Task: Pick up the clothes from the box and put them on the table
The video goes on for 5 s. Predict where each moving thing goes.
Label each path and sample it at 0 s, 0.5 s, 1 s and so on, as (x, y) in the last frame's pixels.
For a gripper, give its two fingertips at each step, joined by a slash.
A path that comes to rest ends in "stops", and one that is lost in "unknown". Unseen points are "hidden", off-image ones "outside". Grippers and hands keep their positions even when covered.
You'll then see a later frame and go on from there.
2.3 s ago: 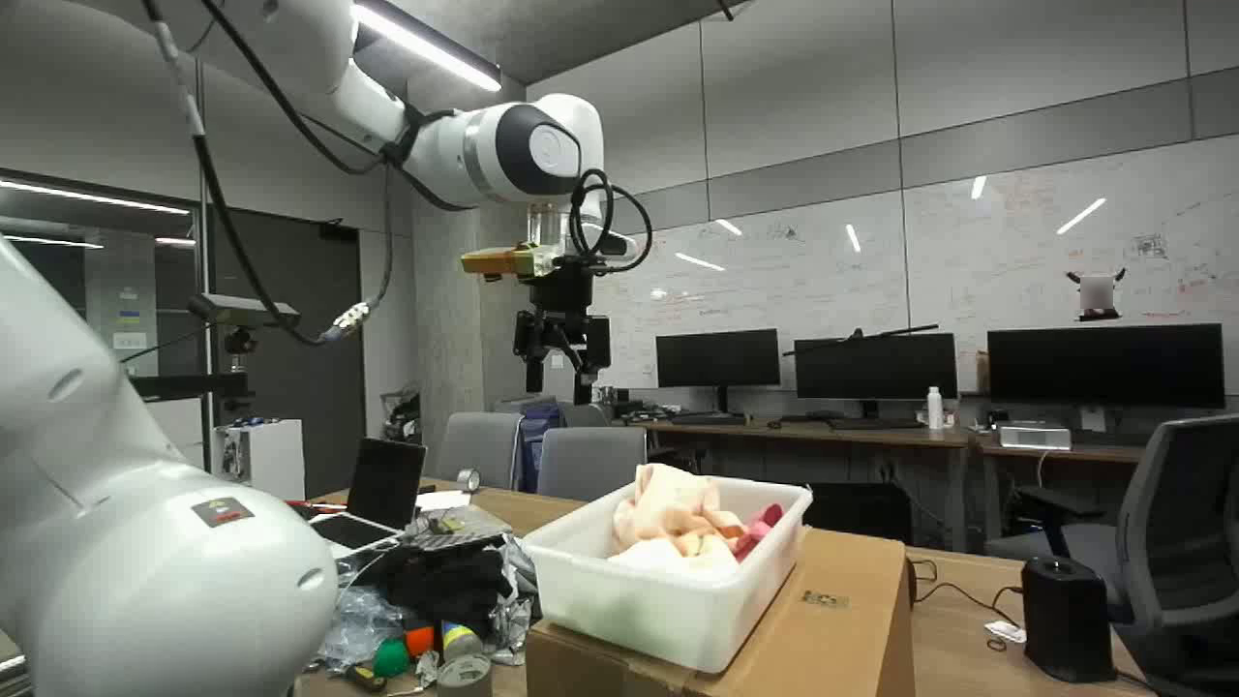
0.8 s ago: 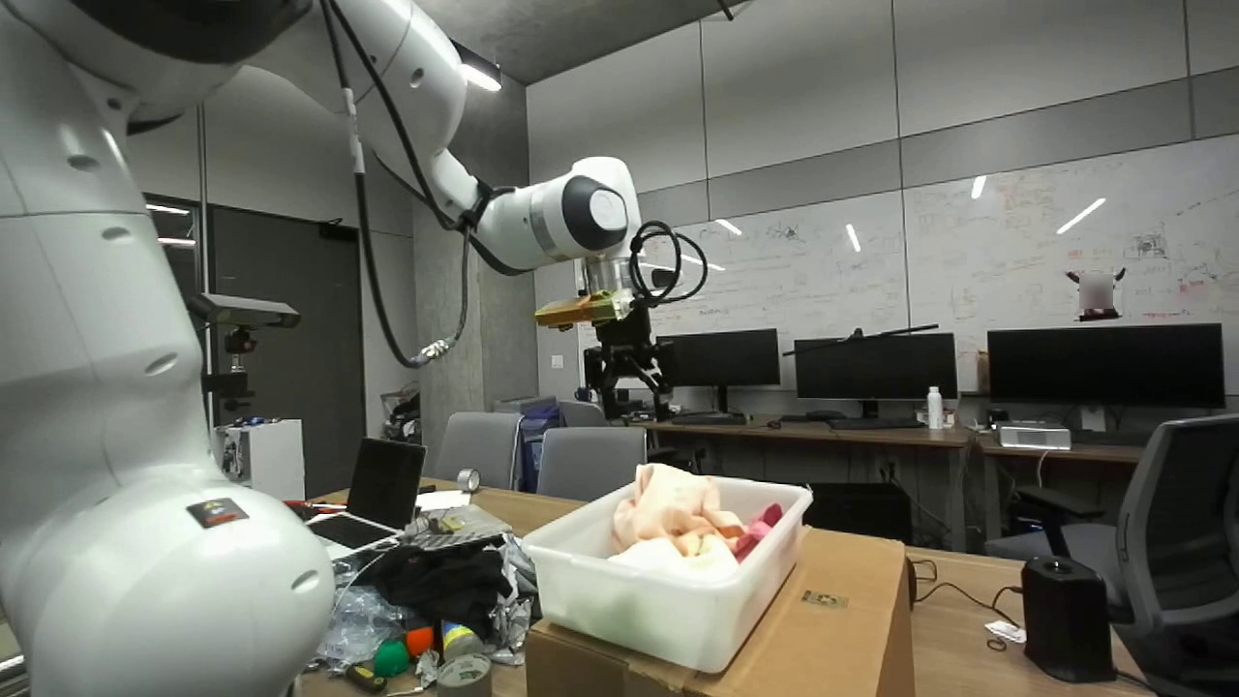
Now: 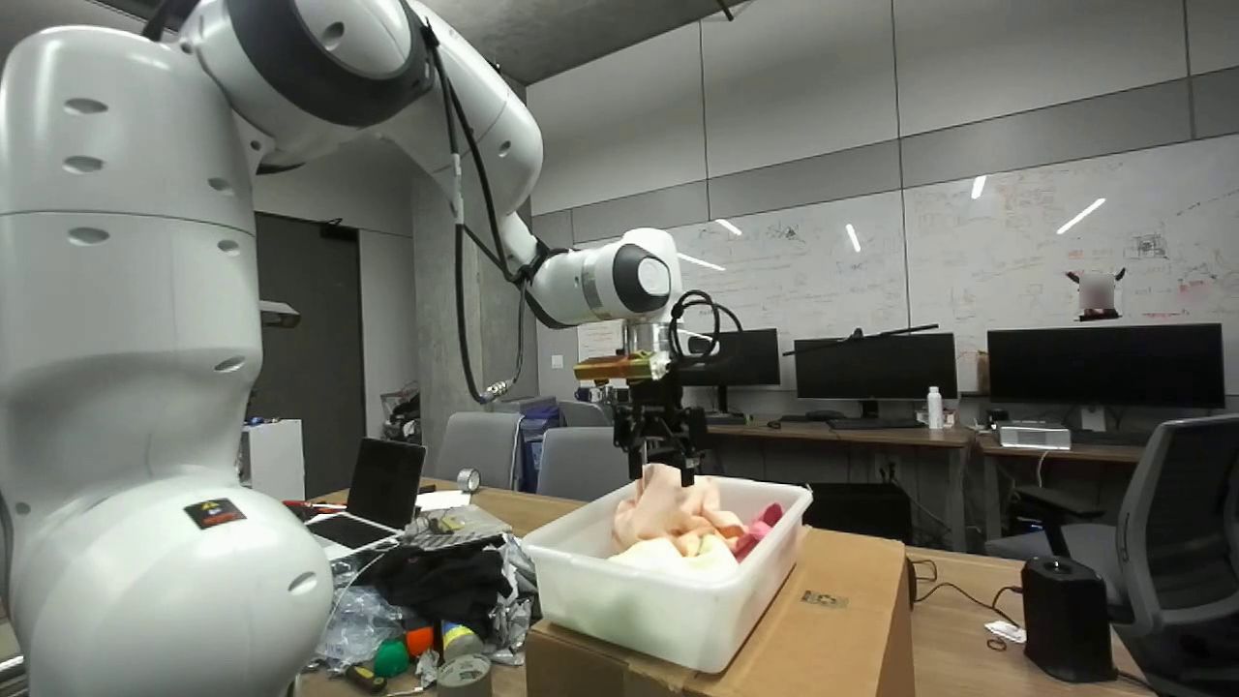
peach cloth: (672, 511) (672, 512) (672, 514) (672, 516) (670, 510) (675, 473) (667, 429) (641, 372) (608, 364) (525, 414) (505, 459)
gripper: (688, 485)/(639, 479) (691, 506)/(643, 499) (684, 517)/(660, 513) (668, 515)/(663, 514) (647, 497)/(642, 495) (660, 432)/(655, 430) (656, 345)/(651, 344) (635, 284)/(631, 284) (590, 279)/(586, 279) (513, 326)/(508, 327) (500, 361)/(496, 362)

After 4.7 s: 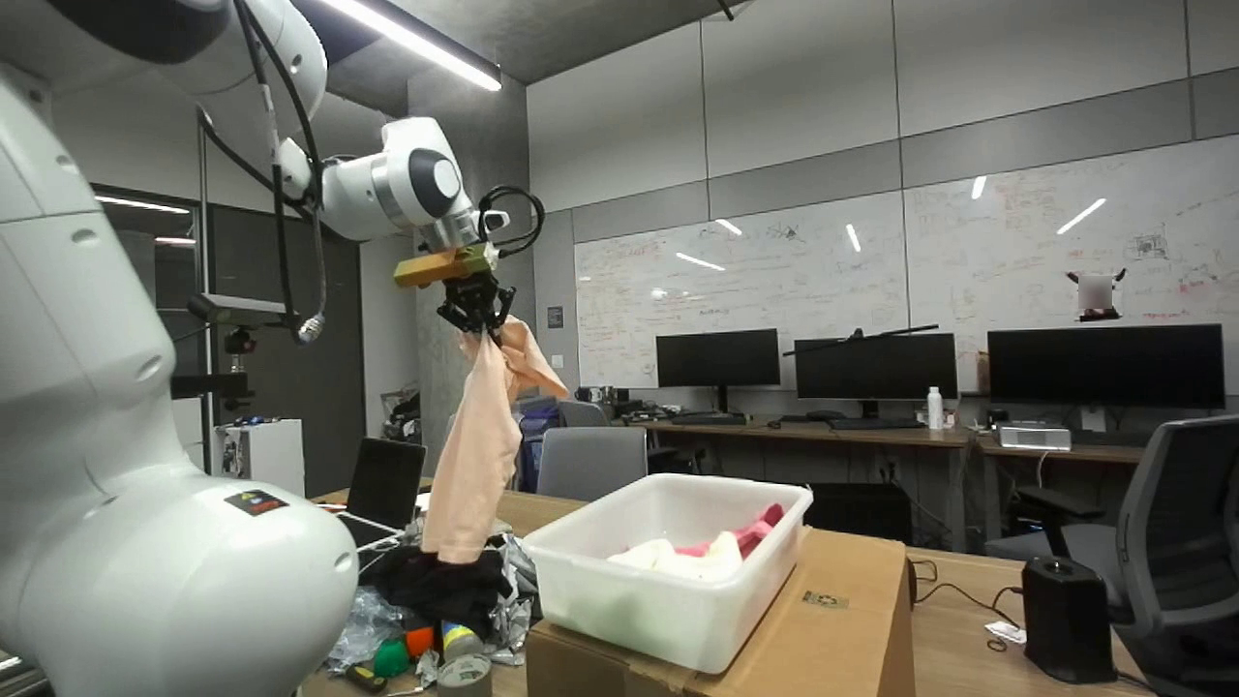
peach cloth: (486, 438) (518, 486) (507, 670) stops
gripper: (499, 345)/(494, 346) (510, 370)/(497, 373) (547, 361)/(507, 373) (632, 364)/(585, 375) (662, 425)/(616, 428) (656, 492)/(614, 485) (653, 534)/(613, 522) (667, 549)/(624, 536) (693, 575)/(646, 563) (688, 583)/(665, 578) (684, 566)/(679, 565)

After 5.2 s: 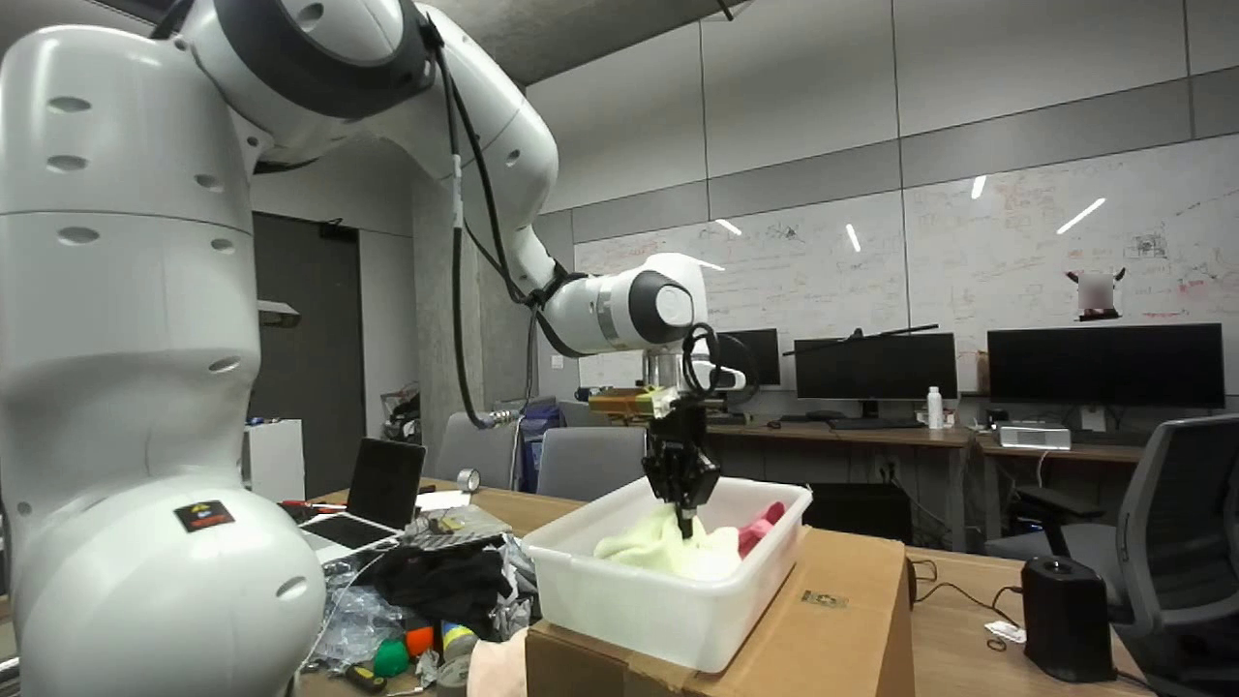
pale yellow cloth: (670, 550) (653, 495) (635, 439) (609, 393) (552, 417) (491, 458) (466, 579) (472, 676) stops
gripper: (686, 538)/(681, 537) (689, 421)/(684, 420) (669, 336)/(664, 335) (616, 299)/(612, 299) (532, 324)/(526, 324) (488, 376)/(482, 376) (485, 408)/(468, 411) (543, 392)/(499, 402) (643, 355)/(594, 365) (723, 389)/(673, 393) (746, 421)/(697, 420)

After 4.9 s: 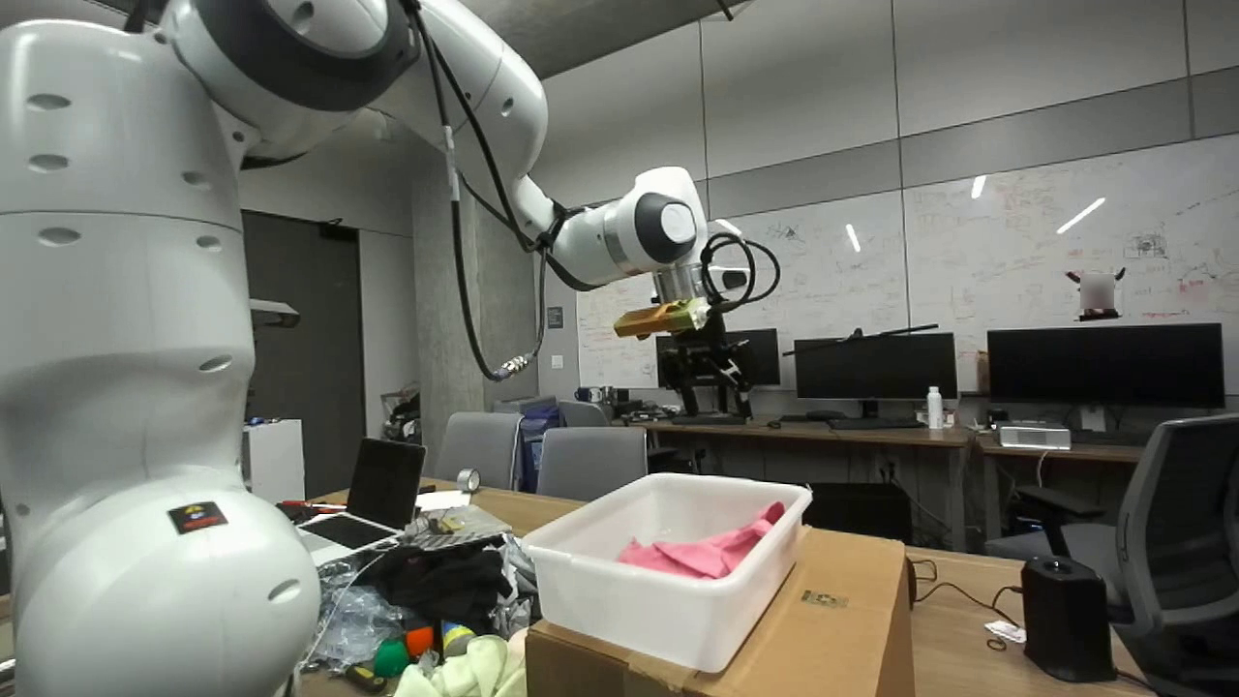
pink cloth: (709, 552) (709, 552) (709, 552) (709, 552) (709, 552) (709, 552) (708, 553) (707, 554) (707, 556) (708, 548) (736, 490)
gripper: (746, 416)/(696, 416) (738, 464)/(692, 455) (738, 513)/(694, 500) (737, 537)/(694, 523) (751, 541)/(708, 527) (756, 552)/(714, 538) (758, 568)/(715, 554) (752, 572)/(726, 562) (744, 566)/(741, 564) (745, 543)/(740, 541) (756, 441)/(752, 439)

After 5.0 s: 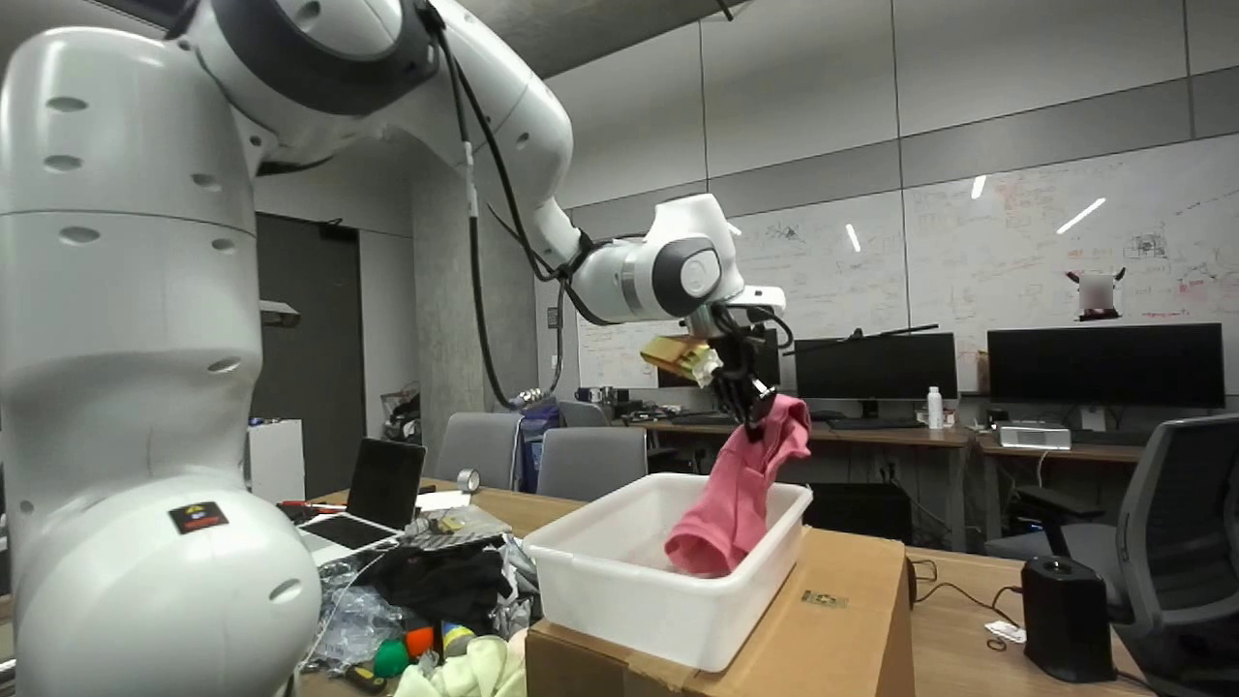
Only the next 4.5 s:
pink cloth: (736, 490) (728, 407) (674, 387) (586, 403) (521, 515) (492, 676) stops
gripper: (756, 441)/(752, 439) (731, 358)/(727, 357) (671, 341)/(667, 340) (575, 358)/(571, 357) (521, 388)/(514, 389) (535, 401)/(498, 410) (571, 390)/(520, 402) (586, 383)/(530, 394) (569, 375)/(510, 388) (581, 361)/(524, 373)

